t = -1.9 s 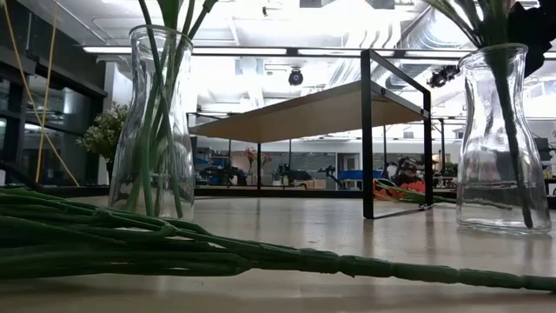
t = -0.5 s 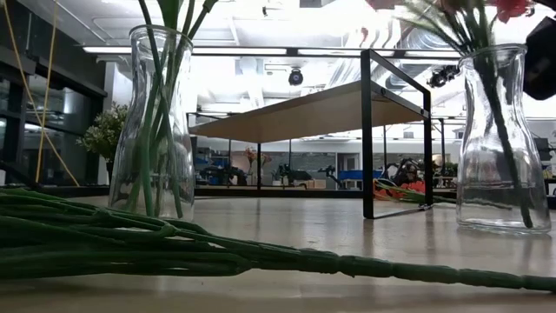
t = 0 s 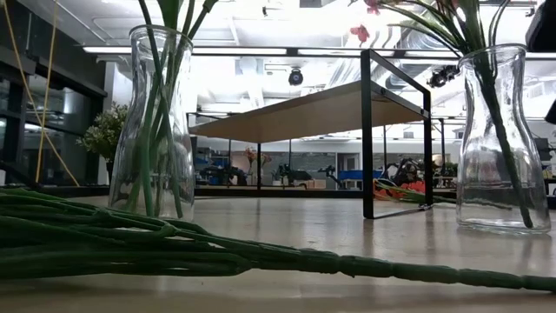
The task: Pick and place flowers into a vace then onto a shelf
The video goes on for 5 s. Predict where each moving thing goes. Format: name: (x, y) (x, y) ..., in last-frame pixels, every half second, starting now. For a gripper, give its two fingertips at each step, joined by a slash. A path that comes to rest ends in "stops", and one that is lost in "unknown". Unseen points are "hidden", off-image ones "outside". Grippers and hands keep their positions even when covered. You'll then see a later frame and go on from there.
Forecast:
black robot gripper: outside outside (523, 96)/(532, 120) (480, 17)/(504, 42) (506, 17)/(514, 18) (510, 18)/(518, 18) (513, 18)/(520, 18) outside outside outside outside

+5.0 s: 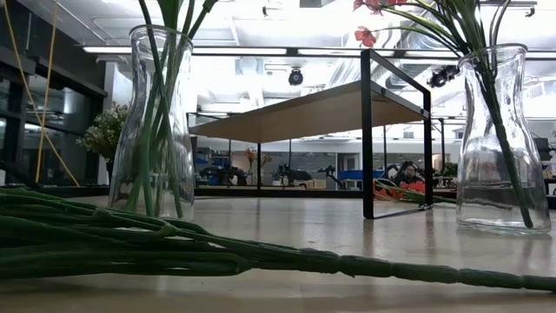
black robot gripper: outside outside outside outside (436, 44)/(447, 45) (439, 73)/(449, 74) (442, 102)/(452, 104) (444, 138)/(455, 140) (443, 158)/(461, 160) (436, 170)/(459, 171) (430, 181)/(453, 181)

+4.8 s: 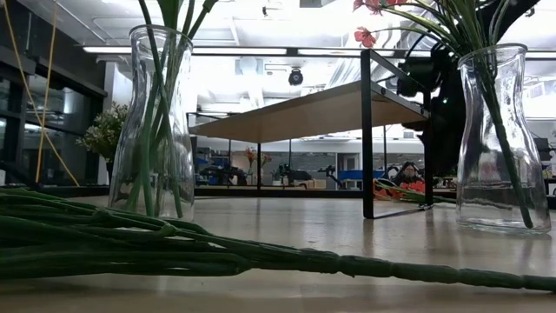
red flower bunch with green stem: (417, 193) (417, 193) (417, 194) (417, 188) (418, 172) (419, 156) (426, 66) (426, 3) hidden hidden hidden
black robot gripper: (431, 177)/(457, 177) (428, 188)/(447, 187) (425, 199)/(437, 197) (422, 197)/(429, 195) (419, 175)/(425, 175) (415, 153)/(420, 154) (414, 76)/(420, 78) outside outside outside outside

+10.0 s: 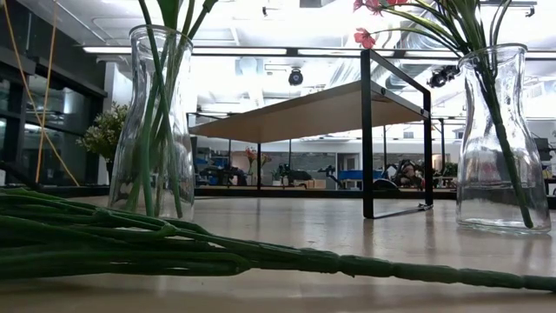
red flower bunch with green stem: hidden hidden hidden (501, 13) (500, 17) (497, 21) (485, 25) (480, 29) (477, 34) (475, 36) (473, 39)

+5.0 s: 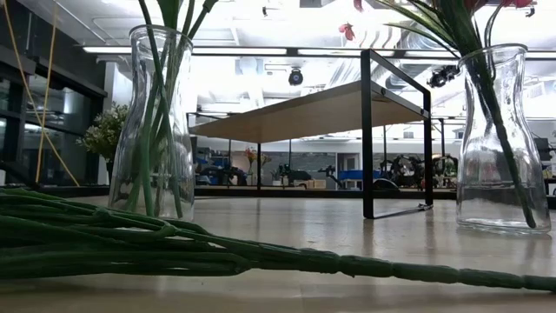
red flower bunch with green stem: (473, 39) (473, 45) (473, 51) stops

